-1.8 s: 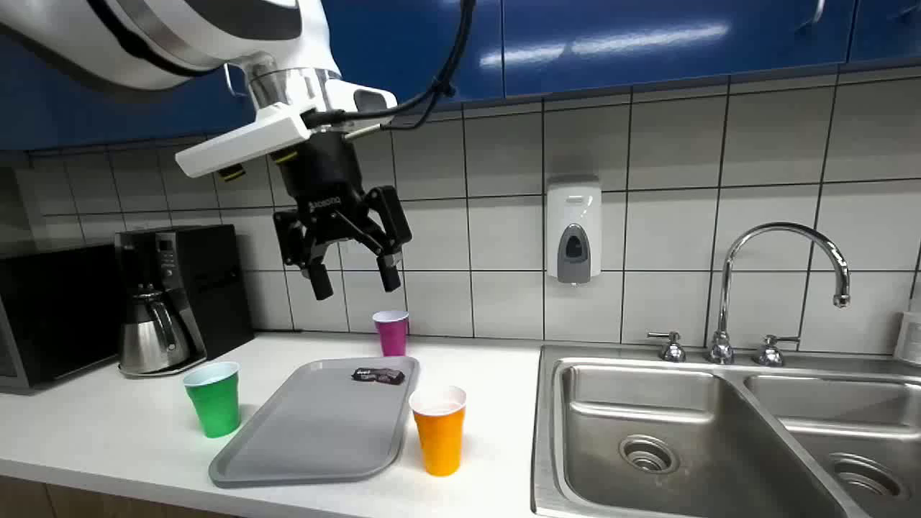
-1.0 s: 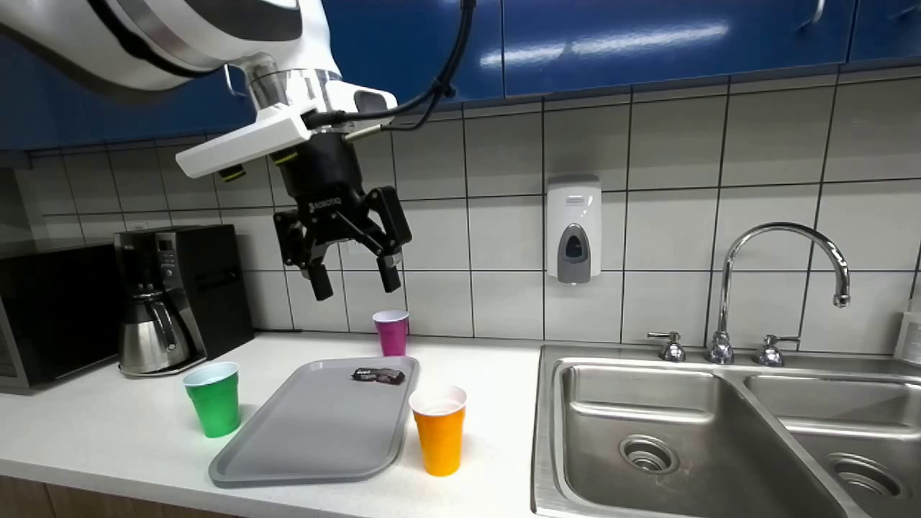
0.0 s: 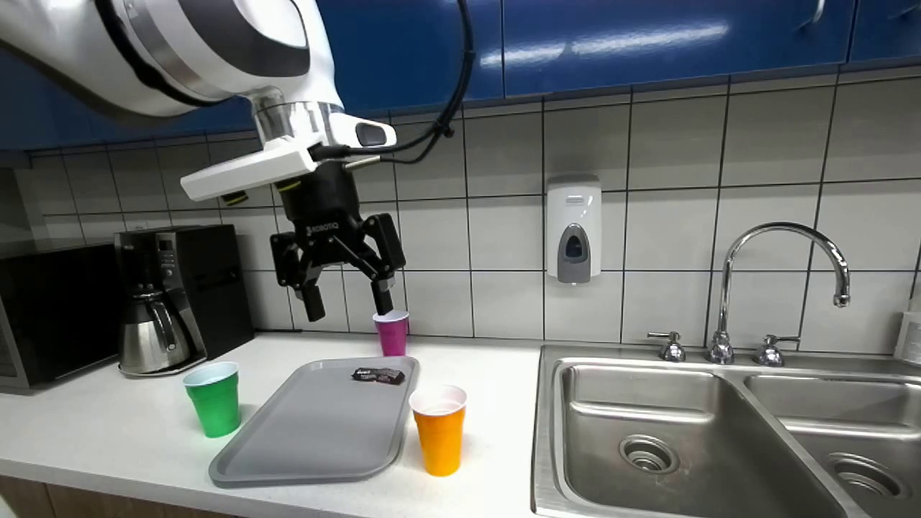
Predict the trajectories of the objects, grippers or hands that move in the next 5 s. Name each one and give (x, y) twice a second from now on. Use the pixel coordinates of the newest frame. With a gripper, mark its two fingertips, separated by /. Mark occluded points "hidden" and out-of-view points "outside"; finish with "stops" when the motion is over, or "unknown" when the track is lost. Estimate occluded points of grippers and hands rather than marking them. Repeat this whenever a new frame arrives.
gripper: (387, 312)/(321, 320) (391, 345)/(327, 351) (398, 364)/(336, 369) (407, 370)/(348, 374) (412, 365)/(358, 369) (418, 371)/(367, 374) (425, 382)/(376, 383) (434, 395)/(386, 396) (438, 405)/(390, 405) stops

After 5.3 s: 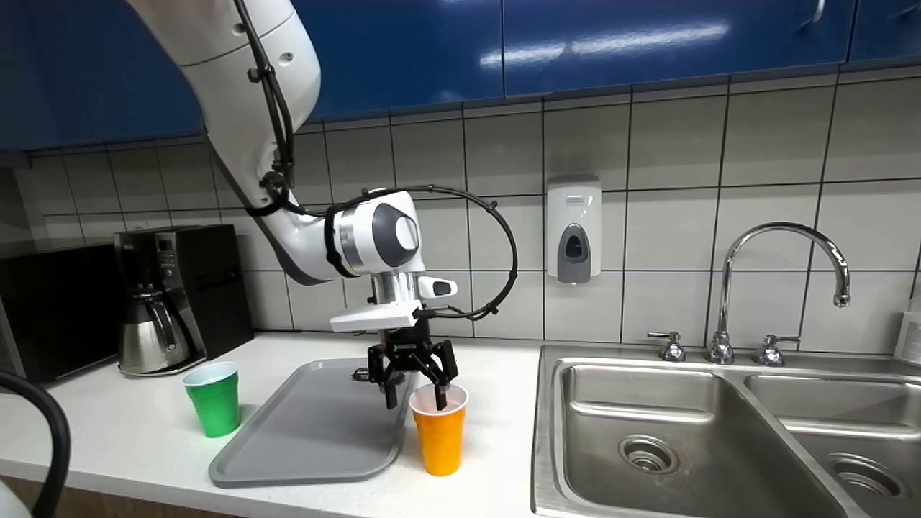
orange plastic cup: (439, 429) (439, 429) (439, 429) (439, 429) (439, 429) (439, 429) (439, 429) (435, 425) (437, 417) (431, 409) (407, 402)
gripper: (442, 408)/(394, 409) (442, 408)/(394, 409) (442, 408)/(394, 409) (442, 408)/(394, 409) (442, 408)/(394, 409) (440, 409)/(391, 410) (432, 415)/(397, 417) (418, 420)/(411, 420) (419, 416)/(418, 416) (420, 397)/(419, 397) (398, 386)/(397, 386)

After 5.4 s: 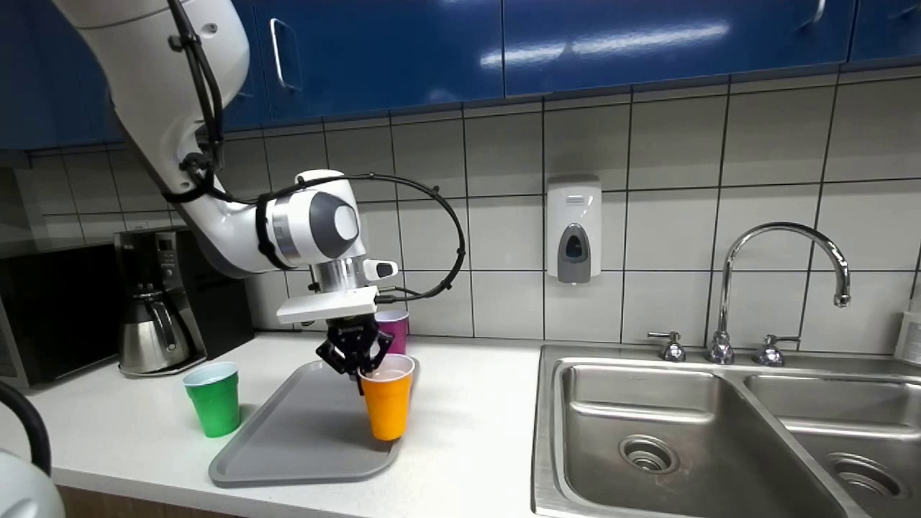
orange plastic cup: (387, 396) (371, 401) (365, 406) (362, 410) stops
gripper: (368, 393)/(367, 393) (349, 399)/(347, 399) (345, 403)/(344, 403) (344, 407)/(343, 408) (357, 404)/(328, 409) (365, 382)/(314, 391) (366, 362)/(316, 371) (372, 343)/(324, 351) (379, 331)/(335, 338) (387, 324)/(346, 330) (396, 320)/(358, 324)

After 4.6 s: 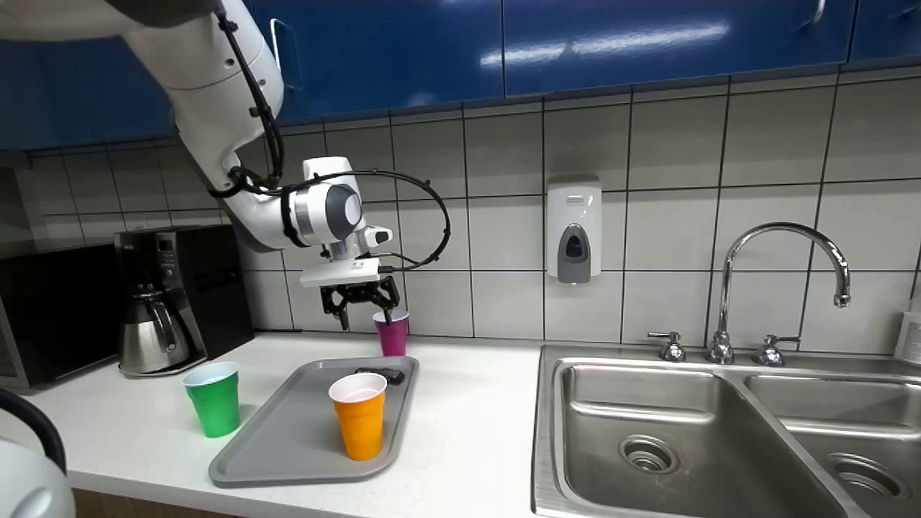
gripper: (388, 323)/(348, 329) (398, 319)/(360, 323) (405, 316)/(369, 320) (407, 313)/(373, 316) (412, 316)/(379, 319) (416, 315)/(383, 316) (421, 315)/(389, 316) (421, 318)/(389, 319) stops

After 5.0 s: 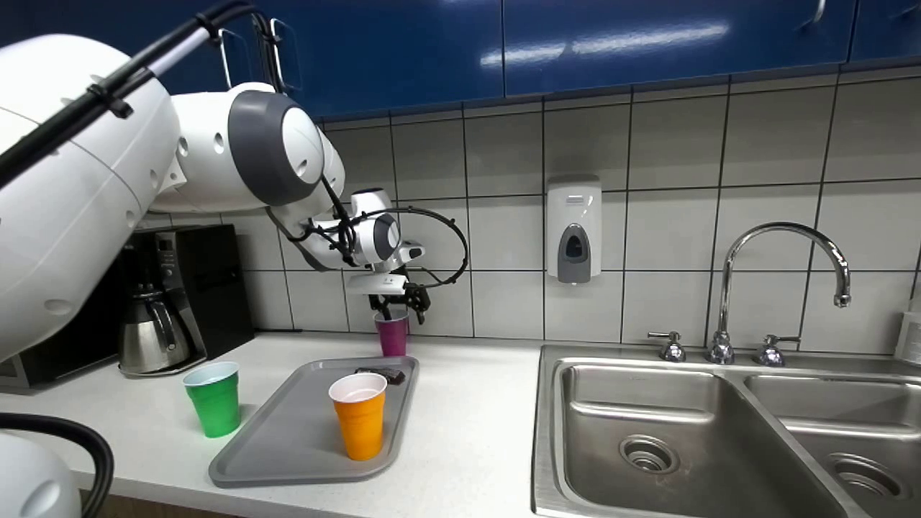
purple plastic cup: (391, 334) (391, 334) (393, 334) (393, 334) (392, 332) (391, 328) (390, 324) (386, 322) (376, 322) (361, 325) (349, 331)
gripper: (422, 322)/(391, 323) (415, 326)/(399, 326) (408, 323)/(405, 322) (407, 322)/(405, 322) (406, 321)/(404, 321) (404, 317)/(402, 317) (403, 311)/(401, 311) (400, 311)/(399, 310) (391, 309)/(389, 309) (373, 310)/(371, 309) (357, 313)/(355, 313)

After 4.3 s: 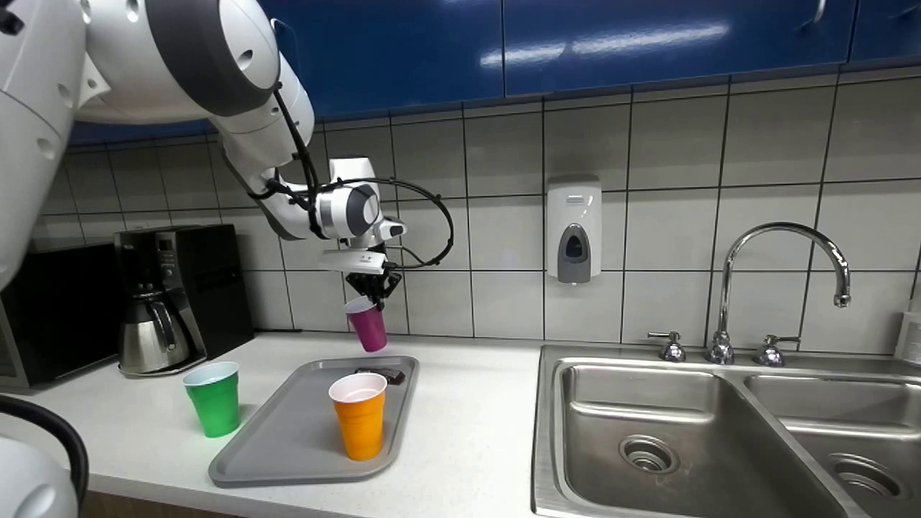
purple plastic cup: (367, 322) (355, 328) (342, 335) (331, 342) (327, 351) (322, 361) (320, 367) (319, 373) (318, 379) stops
gripper: (382, 309)/(380, 309) (363, 311)/(361, 311) (354, 316)/(352, 316) (350, 326)/(348, 326) (349, 333)/(346, 333) (343, 342)/(341, 342) (340, 350)/(338, 349) (340, 356)/(338, 355) (340, 358)/(338, 358) (347, 360)/(330, 358) (360, 356)/(319, 353)

